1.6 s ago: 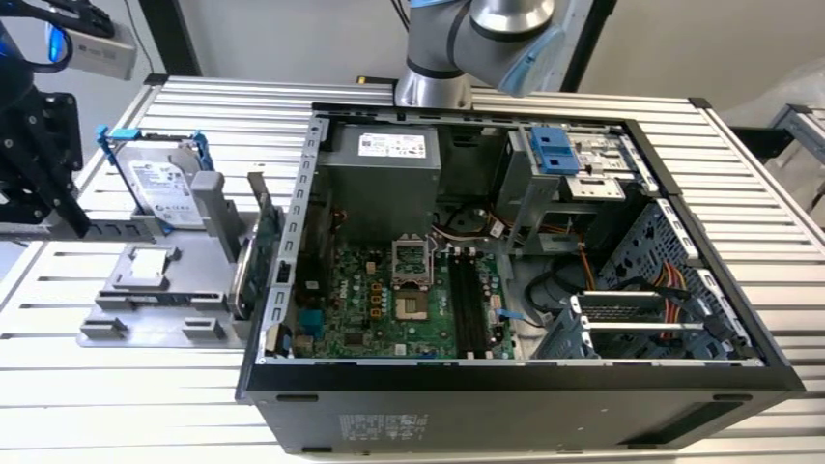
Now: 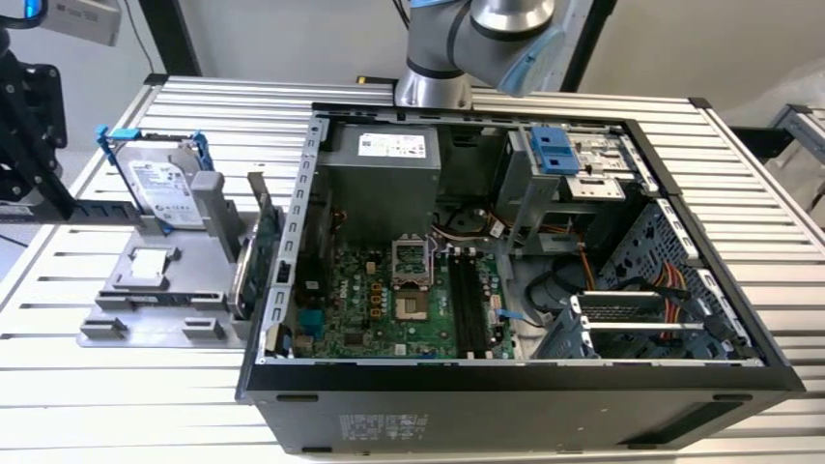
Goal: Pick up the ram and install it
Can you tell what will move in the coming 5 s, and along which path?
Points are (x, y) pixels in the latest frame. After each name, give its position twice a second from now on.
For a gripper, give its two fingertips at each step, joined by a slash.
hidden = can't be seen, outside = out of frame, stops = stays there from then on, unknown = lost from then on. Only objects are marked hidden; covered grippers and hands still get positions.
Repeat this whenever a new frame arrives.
RAM stick: (49, 213) (68, 213) (87, 213) (105, 212) (124, 211) (143, 211) (164, 212) (186, 212) (208, 212) (231, 213) (254, 214)
gripper: (60, 212)/(60, 212) (73, 212)/(73, 212) (93, 212)/(93, 212) (115, 212)/(115, 212) (136, 212)/(136, 212) (157, 212)/(157, 212) (181, 213)/(181, 213) (206, 213)/(206, 213) (228, 213)/(228, 213) (250, 213)/(250, 213) (272, 214)/(272, 214)

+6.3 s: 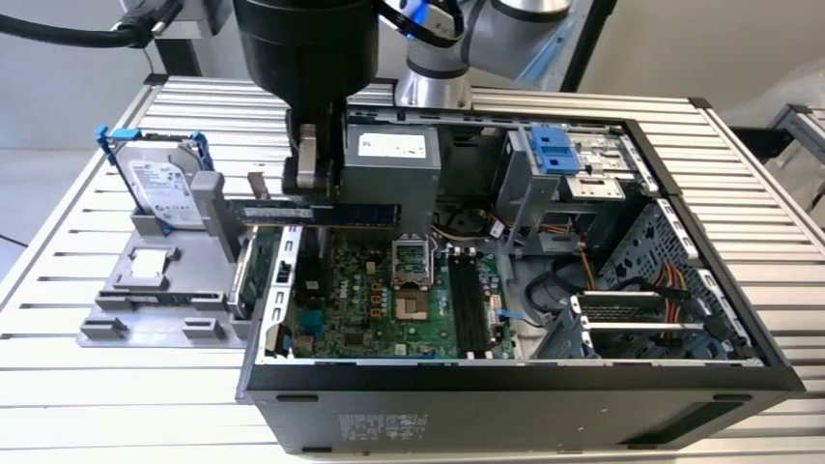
RAM stick: (313, 215) (344, 214) (366, 213) (388, 213) (410, 214) (431, 214) (453, 214) (474, 214) (489, 214) (502, 214) (515, 215)
gripper: (332, 214)/(332, 214) (355, 214)/(355, 214) (378, 215)/(378, 215) (400, 215)/(400, 215) (421, 215)/(421, 215) (442, 215)/(442, 215) (463, 215)/(463, 215) (483, 216)/(483, 216) (503, 216)/(503, 216) (521, 216)/(521, 216) (537, 216)/(537, 216)

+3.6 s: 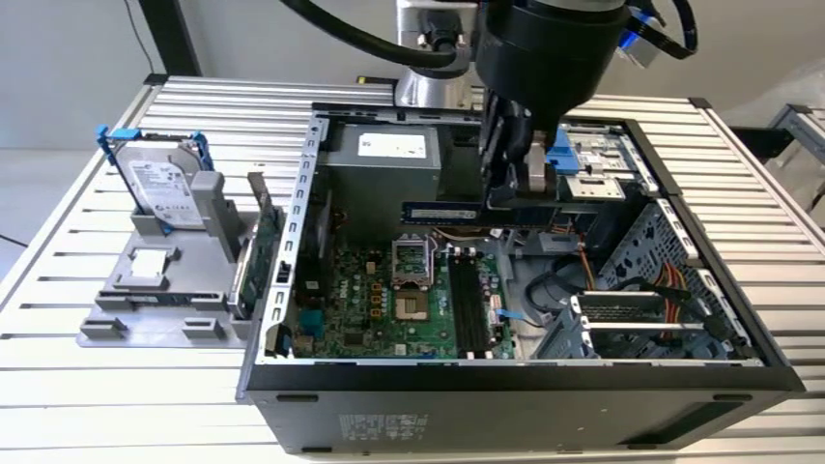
RAM stick: (478, 214) (491, 214) (505, 215) (518, 215) (531, 215) (536, 214) (536, 211) (534, 203) (532, 195) (530, 187) (528, 186)
gripper: (488, 216)/(488, 216) (507, 216)/(507, 216) (524, 216)/(524, 216) (540, 216)/(540, 216) (545, 216)/(545, 216) (545, 216)/(545, 216) (544, 213)/(544, 213) (541, 204)/(541, 204) (538, 196)/(538, 196) (535, 188)/(535, 188) (535, 187)/(535, 187)

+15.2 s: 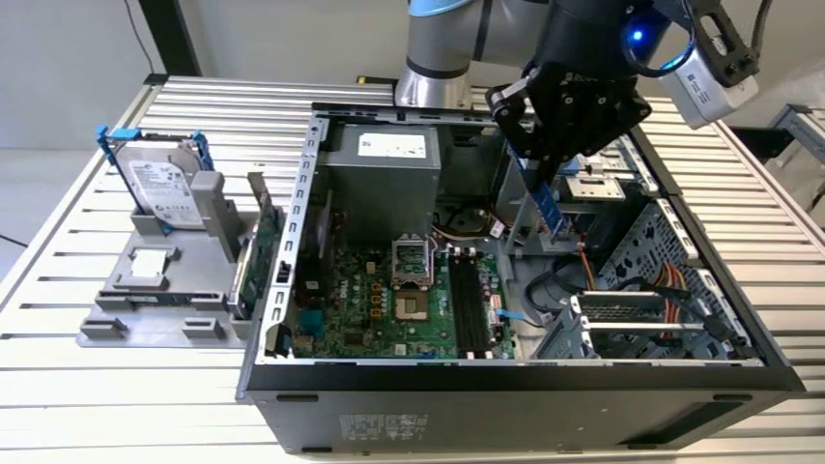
RAM stick: (538, 184) (539, 185) (540, 185) (541, 185) (542, 186) (543, 189) (542, 193) (542, 199) (540, 204) (538, 208) (537, 213)
gripper: (535, 185)/(535, 185) (536, 184)/(536, 184) (536, 184)/(536, 184) (537, 184)/(537, 184) (542, 185)/(542, 185) (543, 188)/(543, 188) (542, 192)/(542, 192) (541, 196)/(541, 196) (540, 200)/(540, 200) (539, 204)/(539, 204) (537, 207)/(537, 207)

